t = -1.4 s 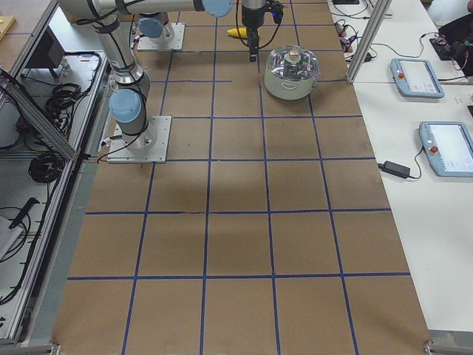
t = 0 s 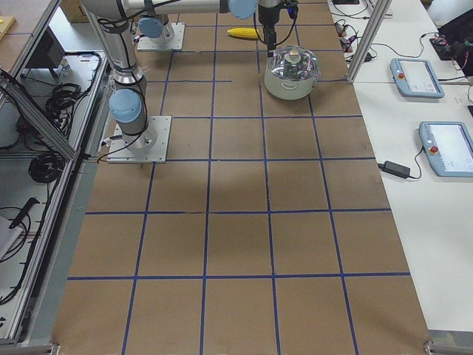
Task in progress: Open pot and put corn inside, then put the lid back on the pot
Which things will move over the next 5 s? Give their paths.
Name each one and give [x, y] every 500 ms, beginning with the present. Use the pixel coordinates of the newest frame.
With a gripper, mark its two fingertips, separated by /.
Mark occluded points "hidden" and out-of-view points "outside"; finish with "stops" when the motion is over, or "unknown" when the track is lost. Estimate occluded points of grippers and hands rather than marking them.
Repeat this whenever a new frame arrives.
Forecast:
glass pot lid: [293, 63] [293, 63] [293, 63] [293, 63] [293, 63] [293, 63] [294, 63] [296, 63] [300, 65] [307, 69] [308, 71]
robot's left gripper: outside outside outside outside outside outside outside outside outside outside [253, 2]/[252, 11]
robot's right gripper: [267, 44]/[270, 57] [291, 41]/[296, 53] [296, 48]/[302, 60] [292, 48]/[298, 59] [292, 50]/[297, 61] [294, 52]/[299, 62] [296, 55]/[299, 61] [297, 54]/[300, 60] [303, 47]/[307, 53] [310, 56]/[314, 63] [311, 58]/[315, 66]

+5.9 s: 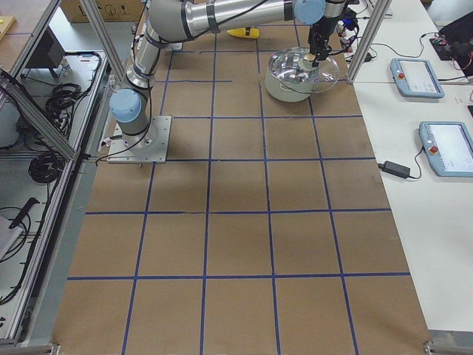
glass pot lid: [307, 71] [307, 70] [307, 70] [307, 70] [307, 69] [307, 69] [307, 68] [306, 64] [301, 58] [289, 60] [281, 64]
yellow corn cob: [244, 33] [244, 32] [244, 30] [259, 35] [275, 41] [289, 46] [289, 54] [294, 67] [298, 75] stops
robot's left gripper: [250, 26]/[247, 34] [249, 31]/[248, 37] [252, 28]/[251, 31] [270, 17]/[270, 20] [289, 29]/[289, 31] [298, 45]/[298, 47] [299, 53]/[299, 56] [300, 41]/[302, 50] [293, 16]/[294, 24] outside outside
robot's right gripper: [311, 59]/[315, 66] [311, 58]/[315, 66] [311, 57]/[315, 65] [311, 57]/[315, 64] [311, 56]/[315, 64] [311, 56]/[315, 64] [310, 55]/[314, 63] [309, 52]/[313, 59] [303, 44]/[307, 51] [291, 49]/[295, 55] [278, 59]/[281, 66]

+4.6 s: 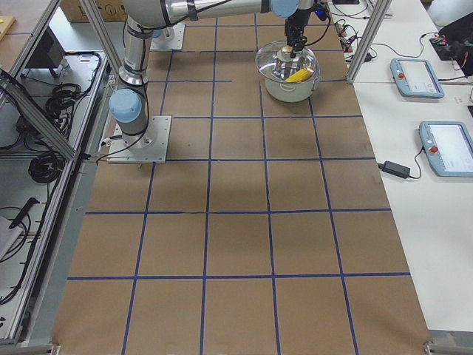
glass pot lid: [286, 61] [280, 65] [277, 68] [284, 66] [290, 64] [296, 64] stops
robot's right gripper: [288, 51]/[293, 57] [276, 60]/[280, 66] [280, 56]/[282, 62] [288, 53]/[290, 59] [297, 53]/[299, 59] [299, 54]/[301, 60] [299, 53]/[301, 59] [301, 54]/[303, 60] stops

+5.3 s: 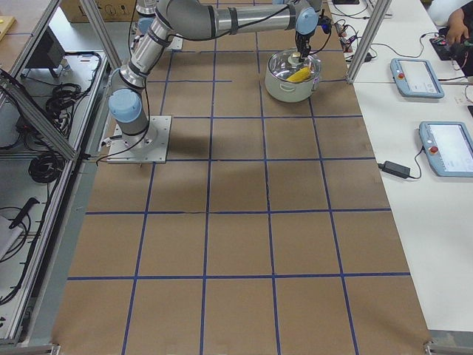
robot's right gripper: [299, 57]/[301, 62] [298, 56]/[300, 62] [298, 52]/[302, 63] [300, 50]/[303, 61] [303, 47]/[307, 58] [304, 44]/[308, 55] [303, 43]/[307, 54] [300, 45]/[304, 56] [298, 46]/[301, 56] [297, 46]/[301, 57] [303, 44]/[307, 55]

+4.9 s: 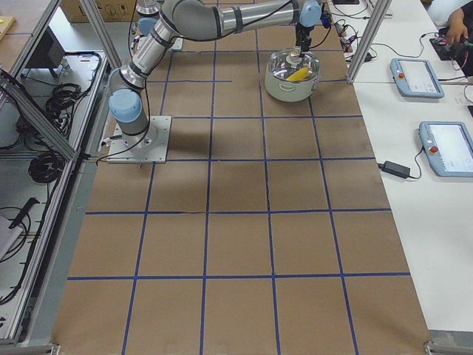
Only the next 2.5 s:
robot's right gripper: [300, 45]/[304, 56] [311, 46]/[314, 58] [303, 52]/[305, 65] [270, 42]/[271, 56] [263, 38]/[265, 52] [260, 40]/[262, 55]

